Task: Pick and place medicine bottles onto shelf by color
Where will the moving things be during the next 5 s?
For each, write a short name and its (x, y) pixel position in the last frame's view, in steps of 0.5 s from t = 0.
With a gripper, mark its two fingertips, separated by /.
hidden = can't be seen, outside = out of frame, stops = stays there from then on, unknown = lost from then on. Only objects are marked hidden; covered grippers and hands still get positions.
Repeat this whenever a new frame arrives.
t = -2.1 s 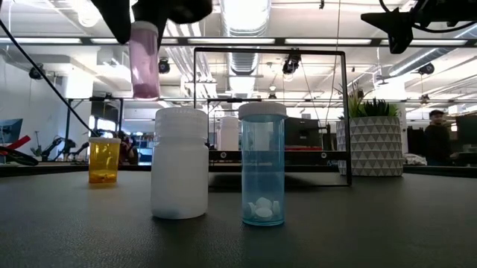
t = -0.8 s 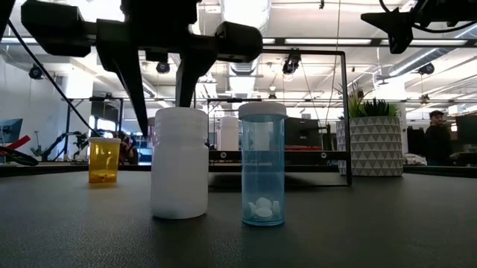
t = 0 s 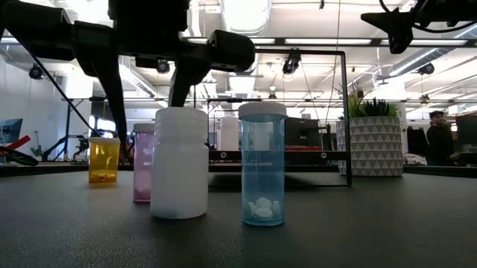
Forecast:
orange pill bottle: (104, 160) (104, 160) (104, 160) (104, 160) (104, 160) (104, 160) (104, 160) (106, 152) (116, 109) (138, 68) (177, 57)
left gripper: (124, 144)/(171, 138) (123, 55)/(178, 60) (79, 40)/(123, 49) (96, 91)/(116, 94) (108, 115)/(118, 115) (111, 131)/(118, 129) (110, 151)/(112, 145) (111, 148)/(112, 143) (121, 101)/(119, 103) (144, 64)/(139, 69) (186, 58)/(177, 63)

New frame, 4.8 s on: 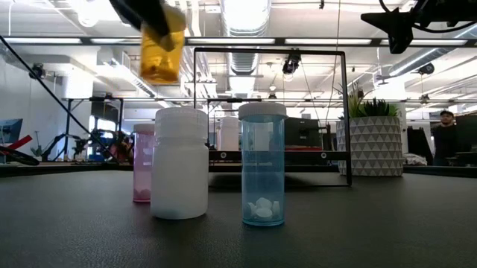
orange pill bottle: (162, 46) (200, 72) (233, 101) (244, 139) (250, 153) (248, 158) stops
left gripper: (170, 51)/(162, 54) (210, 70)/(199, 78) (244, 93)/(232, 104) (255, 132)/(242, 140) (260, 143)/(246, 150) (265, 133)/(239, 140) (248, 101)/(216, 111) (170, 66)/(161, 84) (92, 31)/(105, 57) (97, 22)/(111, 46) (104, 0)/(121, 19)

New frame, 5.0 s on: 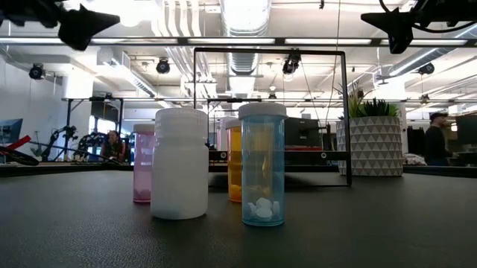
blue pill bottle: (263, 164) (263, 164) (263, 164) (263, 164) (263, 164) (263, 164) (263, 164) (266, 158) (270, 150) hidden (232, 45)
left gripper: (104, 0)/(121, 19) (186, 0)/(183, 5) outside (324, 0)/(307, 1) (308, 45)/(284, 64) (296, 90)/(266, 119) (292, 130)/(265, 143) (291, 124)/(270, 137) (295, 113)/(274, 127) outside (238, 32)/(228, 39)

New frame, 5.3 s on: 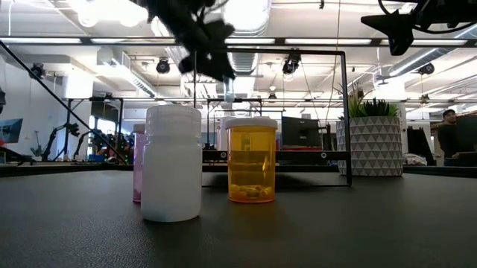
blue pill bottle: (229, 88) (227, 115) hidden hidden hidden hidden hidden hidden hidden hidden hidden
left gripper: (234, 78)/(224, 82) (233, 111)/(222, 113) (235, 128)/(224, 129) (237, 134)/(224, 135) (239, 129)/(220, 132) (216, 82)/(205, 89) (174, 40)/(168, 53) (154, 35)/(155, 54) (144, 39)/(148, 61) (150, 52)/(153, 75) (156, 72)/(155, 94)

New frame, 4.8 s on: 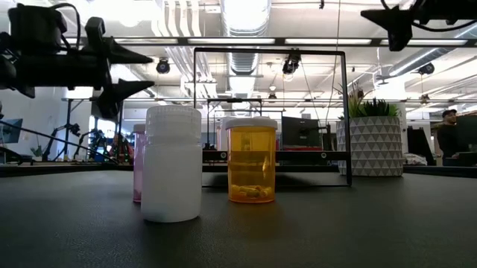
left gripper: (154, 60)/(155, 83) (160, 90)/(154, 110) (154, 80)/(151, 102) (144, 56)/(145, 80) (125, 21)/(132, 47) (113, 5)/(124, 32) (112, 5)/(124, 32) (114, 7)/(126, 33) stops
right gripper: (360, 13)/(364, 16) (352, 10)/(356, 13) (349, 12)/(354, 15) (329, 22)/(332, 33) (297, 30)/(299, 53) (267, 24)/(274, 48) (232, 19)/(244, 45) (253, 7)/(267, 25) (259, 22)/(284, 38) (258, 44)/(295, 56) (240, 65)/(285, 73)

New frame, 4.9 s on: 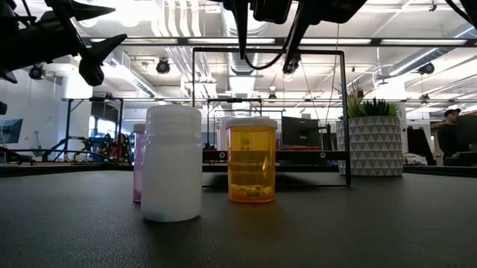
right gripper: (242, 59)/(285, 67) (232, 87)/(287, 93) (225, 97)/(294, 105) (222, 109)/(293, 119) (217, 85)/(281, 98) (219, 43)/(280, 65) (230, 35)/(284, 56) (240, 72)/(290, 84) (244, 112)/(292, 115) (236, 124)/(281, 125) (238, 130)/(280, 130)

